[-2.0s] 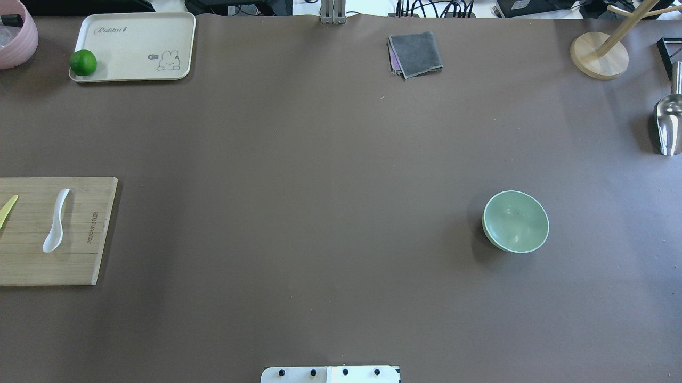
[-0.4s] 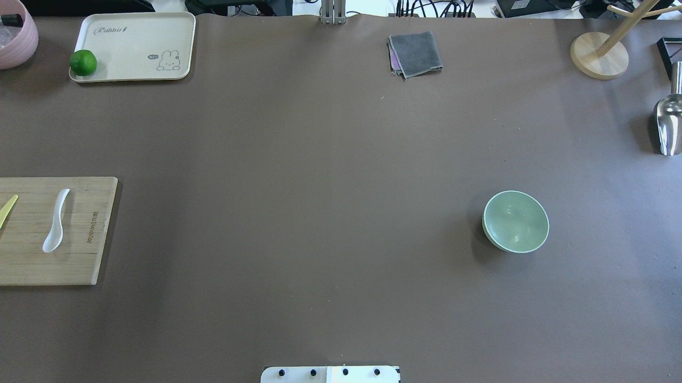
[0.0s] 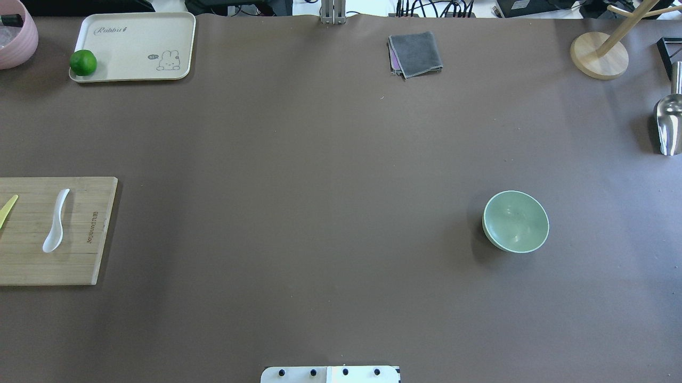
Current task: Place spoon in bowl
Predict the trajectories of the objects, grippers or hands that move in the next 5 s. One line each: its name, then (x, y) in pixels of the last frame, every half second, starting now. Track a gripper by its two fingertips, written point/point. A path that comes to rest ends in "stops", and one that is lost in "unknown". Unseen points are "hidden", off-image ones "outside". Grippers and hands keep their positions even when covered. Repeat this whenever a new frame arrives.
pale green bowl: (516, 221) (516, 221) (516, 221) (516, 221) (516, 221) (516, 221) (516, 221) (516, 221) (507, 219) (460, 209) (432, 212)
robot's left gripper: outside outside outside outside outside outside/(21, 184) outside/(27, 185) outside/(28, 186) (3, 188)/(38, 193) (25, 192)/(53, 196) (42, 196)/(70, 199)
robot's right gripper: outside outside outside (642, 167)/(680, 164) (583, 184)/(620, 182) (546, 203)/(579, 199) (533, 215)/(561, 210) (531, 218)/(550, 214) (532, 214)/(533, 214) (491, 203)/(492, 203) (431, 220)/(432, 220)

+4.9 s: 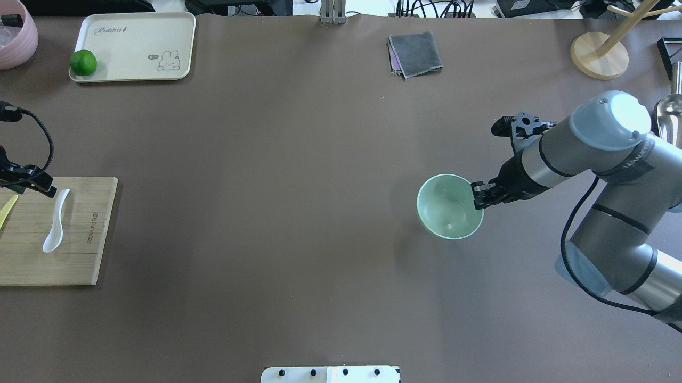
pale green bowl: (450, 206) (379, 230) (344, 249) (341, 254) (339, 257) stops
white soup spoon: (55, 223) (55, 223) (55, 223) (55, 224) (95, 208) (154, 200) (256, 230) (304, 248) (322, 259) (332, 251) (338, 245)
robot's left gripper: (40, 194)/(67, 197) (44, 199)/(72, 203) (51, 204)/(75, 207) (63, 208)/(78, 209) (81, 200)/(87, 201) (157, 175)/(164, 174) (257, 208)/(265, 207) (310, 228)/(318, 228) (322, 235)/(331, 234) (308, 232)/(347, 230) (251, 213)/(294, 214)
robot's right gripper: (444, 215)/(446, 215) (397, 236)/(399, 236) (375, 249)/(377, 249) (371, 256)/(373, 256) (359, 250)/(390, 252) (402, 204)/(442, 211) (491, 179)/(531, 183) (562, 176)/(602, 177) (580, 181)/(620, 182) (585, 181)/(626, 182) (608, 175)/(648, 176)

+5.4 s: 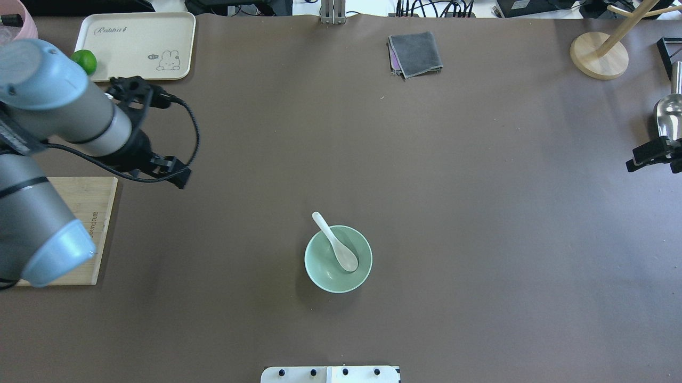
robot's left gripper: (148, 175)/(190, 186) outside/(28, 170) outside outside outside outside outside outside outside stops
robot's right gripper: (628, 168)/(669, 169) (642, 161)/outside (643, 159)/outside (650, 158)/outside (668, 153)/outside outside outside outside outside stops

